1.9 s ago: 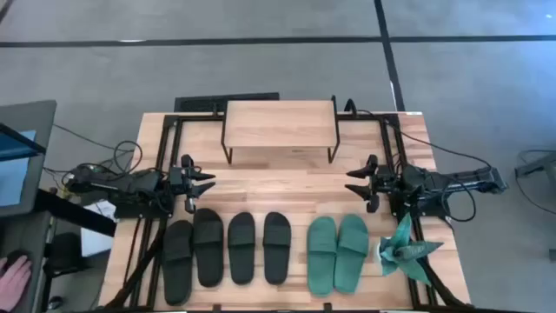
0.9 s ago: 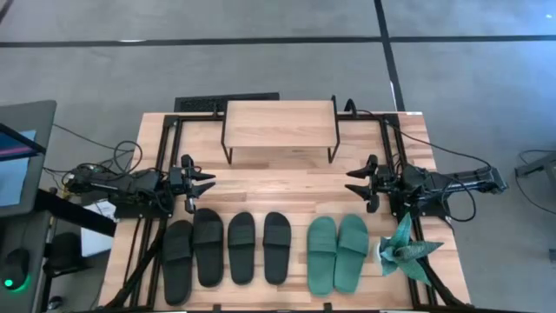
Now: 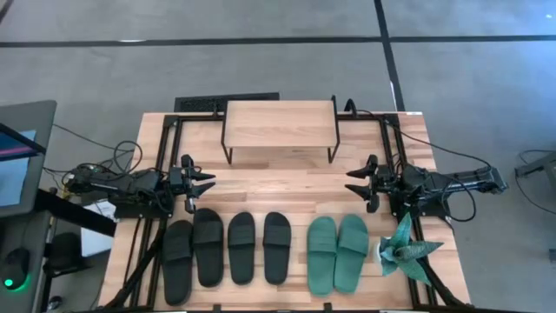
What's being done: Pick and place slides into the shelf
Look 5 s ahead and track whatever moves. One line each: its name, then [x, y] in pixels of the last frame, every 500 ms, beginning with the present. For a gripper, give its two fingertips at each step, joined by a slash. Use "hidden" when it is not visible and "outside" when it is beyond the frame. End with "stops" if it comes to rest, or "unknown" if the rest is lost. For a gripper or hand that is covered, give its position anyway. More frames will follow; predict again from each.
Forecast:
robot's left gripper: [216, 178]/[217, 183] [216, 178]/[217, 183] [213, 167]/[213, 170] [211, 162]/[211, 163] [210, 175]/[207, 179] [226, 198]/[225, 203] [218, 211]/[218, 217] [209, 244]/[210, 248] [185, 262]/[187, 266] [178, 267]/[179, 271] [178, 264]/[180, 270]
robot's right gripper: [345, 185]/[345, 175] [345, 185]/[345, 175] [345, 184]/[345, 174] [353, 168]/[349, 165] [374, 149]/[367, 145] [359, 155]/[353, 148] [347, 159]/[344, 150] [349, 167]/[343, 156] [348, 171]/[342, 160] stops

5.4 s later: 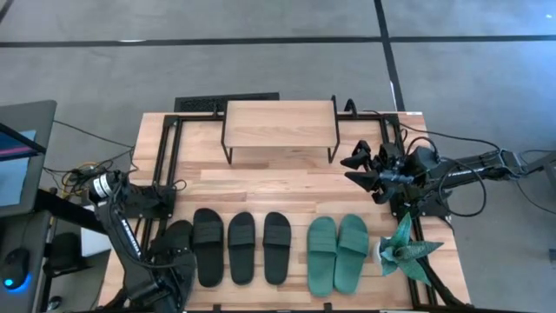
large black slide: [177, 263] [177, 263] [178, 261] [179, 264] [180, 269] [180, 277] [181, 285] [208, 246] [236, 207] [255, 160] [257, 125]
robot's left gripper: [176, 256]/[179, 266] [176, 251]/[179, 261] [174, 244]/[177, 252] [176, 244]/[176, 245] [176, 251]/[176, 252] [178, 258]/[178, 258] [176, 266]/[176, 266] [202, 254]/[202, 254] [238, 199]/[238, 199] [251, 144]/[251, 144] [262, 101]/[262, 101]
robot's right gripper: [345, 173]/[340, 162] [345, 173]/[340, 162] [345, 173]/[340, 162] [345, 173]/[340, 162] [345, 173]/[340, 162] [345, 173]/[340, 162] [345, 173]/[340, 162] [345, 173]/[340, 162] [345, 173]/[340, 162] [344, 169]/[339, 159] [343, 159]/[340, 150]

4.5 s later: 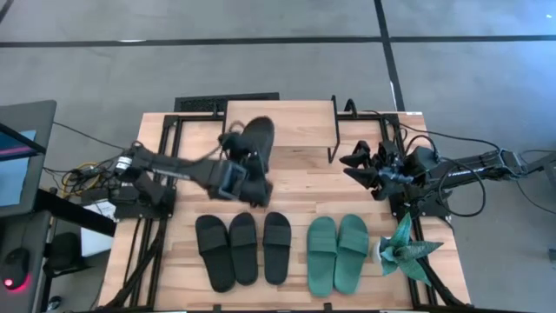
large black slide: [255, 160] [257, 125] [254, 107] [248, 113] [245, 116] [244, 115] [243, 116] stops
robot's left gripper: [251, 144]/[251, 144] [262, 101]/[262, 101] [250, 89]/[250, 89] [246, 97]/[246, 97] [244, 100]/[244, 100] [242, 101]/[242, 101] [240, 101]/[241, 102] [241, 103]/[241, 104] [241, 103]/[242, 106] [241, 104]/[243, 111] [237, 107]/[239, 116]
robot's right gripper: [344, 169]/[339, 159] [343, 159]/[340, 150] [335, 159]/[334, 150] stops

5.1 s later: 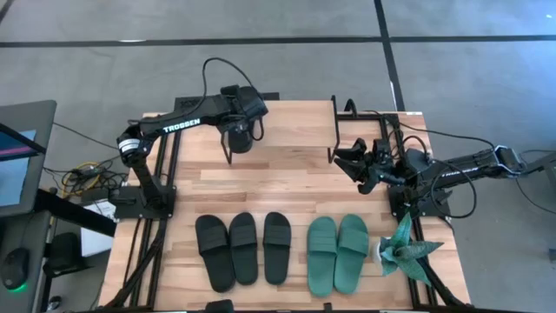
robot's left gripper: [237, 107]/[239, 117] [238, 108]/[240, 118] [239, 107]/[240, 117] [230, 106]/[232, 117] [228, 131]/[233, 142] [230, 179]/[231, 192] [219, 210]/[220, 223] [214, 241]/[216, 253] [215, 251]/[217, 262] [211, 242]/[213, 252] [210, 236]/[212, 246]

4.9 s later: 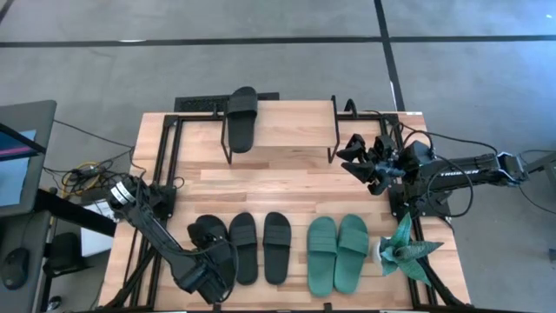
large black slide: [215, 252] [215, 252] [215, 252] [226, 226] [246, 183] [265, 139] [276, 120] [277, 117] [272, 114] [269, 117] [267, 120]
robot's left gripper: [210, 237]/[213, 247] [209, 234]/[212, 244] [205, 231]/[205, 232] [223, 222]/[223, 222] [250, 171]/[250, 171] [267, 114]/[267, 114] [277, 100]/[277, 100] [279, 100]/[279, 100] [269, 99]/[269, 99] [265, 105]/[265, 106] [262, 107]/[262, 108]

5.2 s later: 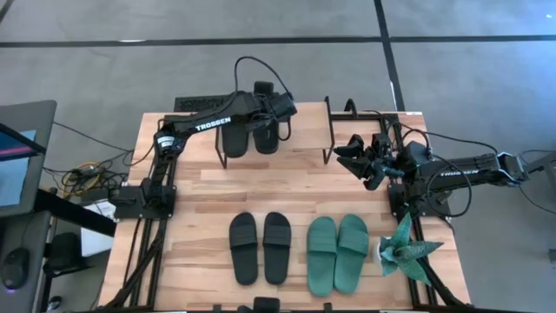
robot's left gripper: [263, 108]/[263, 109] [263, 106]/[263, 111] [265, 107]/[264, 116] [266, 109]/[265, 118] [266, 108]/[266, 118] [273, 109]/[273, 120] [279, 128]/[278, 138] [287, 134]/[285, 144] [290, 138]/[288, 148] [285, 135]/[283, 144] [283, 137]/[282, 146]

